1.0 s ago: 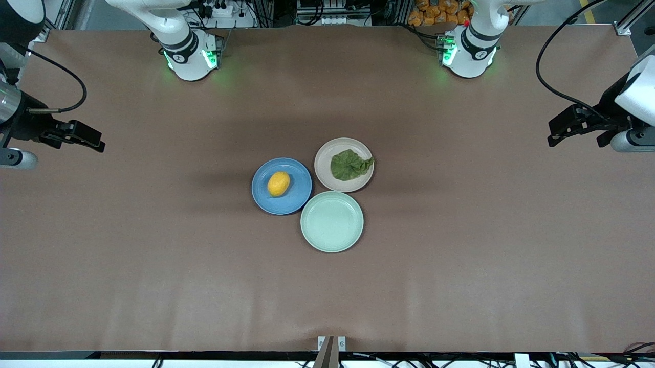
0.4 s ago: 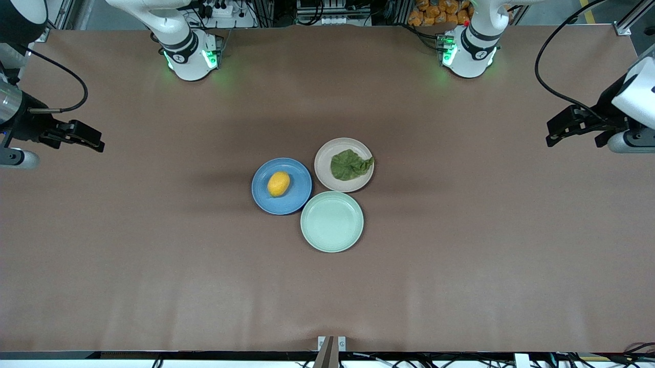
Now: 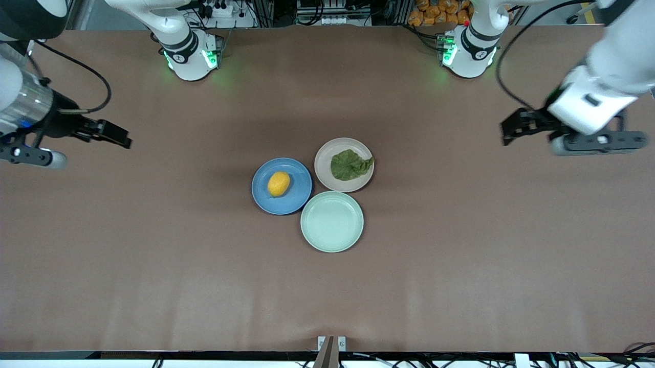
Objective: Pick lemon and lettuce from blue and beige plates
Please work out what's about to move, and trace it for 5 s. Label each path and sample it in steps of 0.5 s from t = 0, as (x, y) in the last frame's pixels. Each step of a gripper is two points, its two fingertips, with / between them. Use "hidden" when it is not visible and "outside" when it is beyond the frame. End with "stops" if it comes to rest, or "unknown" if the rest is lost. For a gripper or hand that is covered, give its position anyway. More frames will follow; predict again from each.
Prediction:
yellow lemon: (278, 184) (278, 184) (278, 184) (278, 184) (278, 184) (261, 186) (221, 189) (172, 192) (162, 192) stops
green lettuce leaf: (350, 165) (350, 165) (350, 165) (350, 165) (350, 165) (350, 165) (350, 165) (350, 165) (338, 185) (360, 212) (404, 222)
robot's left gripper: (507, 143)/(549, 141) (404, 155)/(440, 146) (356, 171)/(384, 159) (356, 180)/(383, 169) (339, 180)/(364, 169) (341, 173)/(365, 163) (346, 172)/(366, 163) (350, 171)/(357, 168) (343, 187)/(344, 187) (367, 216)/(368, 216) (441, 240)/(442, 240)
robot's right gripper: (90, 139)/(128, 144) (193, 157)/(223, 171) (255, 181)/(280, 194) (262, 182)/(285, 193) (266, 179)/(289, 191) (271, 183)/(286, 190) (229, 186)/(247, 191) (163, 194)/(180, 196) (153, 194)/(169, 197) (153, 193)/(169, 196) (145, 192)/(169, 195)

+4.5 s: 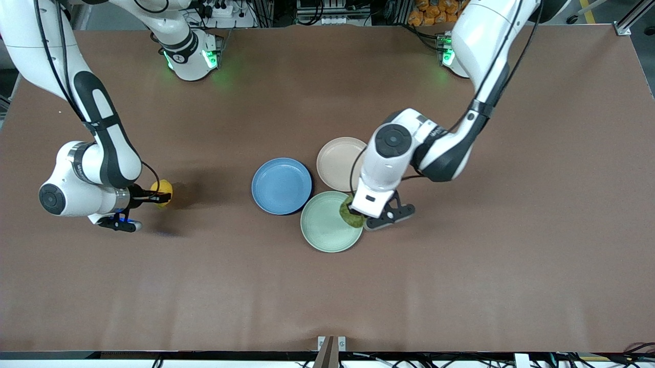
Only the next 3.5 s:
green lettuce leaf: (358, 212) (402, 221) (445, 231) (457, 234) stops
robot's left gripper: (365, 215)/(366, 215) (438, 240)/(439, 240) (462, 240)/(472, 241) (494, 218)/(535, 222) (546, 155)/(595, 154) (554, 141)/(601, 139) (579, 141)/(626, 136) (578, 141)/(624, 136)
robot's right gripper: (153, 193)/(169, 196) (146, 192)/(170, 195) (111, 188)/(139, 191) (61, 156)/(96, 157) (24, 133)/(66, 134) (28, 135)/(72, 135) (25, 134)/(73, 134) (22, 139)/(68, 139)

